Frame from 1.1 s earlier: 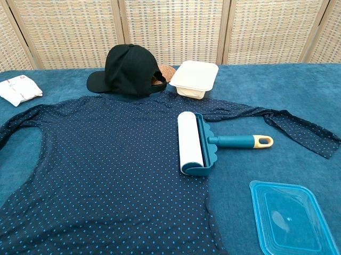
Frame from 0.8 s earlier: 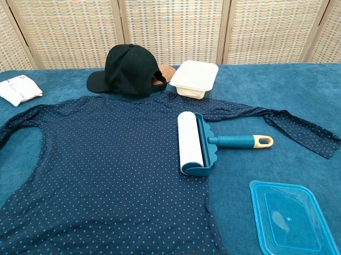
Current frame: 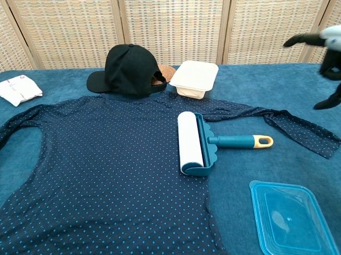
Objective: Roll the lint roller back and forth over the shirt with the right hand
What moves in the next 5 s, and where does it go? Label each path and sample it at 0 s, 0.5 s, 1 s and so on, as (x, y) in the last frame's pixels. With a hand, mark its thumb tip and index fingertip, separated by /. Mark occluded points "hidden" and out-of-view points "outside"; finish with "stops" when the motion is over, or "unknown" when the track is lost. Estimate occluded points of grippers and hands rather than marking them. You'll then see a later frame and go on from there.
teal and white lint roller: (209, 143) (209, 143) (209, 143) (209, 143) (208, 141) (187, 136) (159, 133) (165, 143) (208, 131) (190, 137) (149, 156)
right five-fingered robot hand: (315, 107)/(284, 45) (240, 143)/(230, 121) (236, 146)/(223, 128) (230, 151)/(221, 135) (234, 146)/(227, 132) (215, 134)/(207, 121) (188, 126)/(178, 112) (190, 135)/(181, 122) (232, 122)/(221, 111) (213, 132)/(202, 120) (169, 152)/(158, 140)

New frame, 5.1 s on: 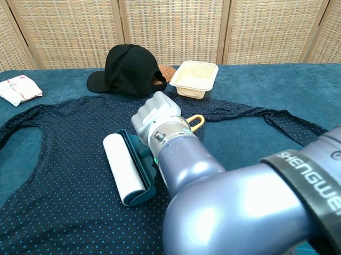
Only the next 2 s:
teal and white lint roller: (140, 160) (178, 143) (202, 134) (202, 137) (201, 140)
right five-fingered robot hand: (159, 156)/(148, 144) (197, 138)/(186, 127) (227, 127)/(216, 115) (258, 106)/(237, 69) (294, 77)/(259, 10)

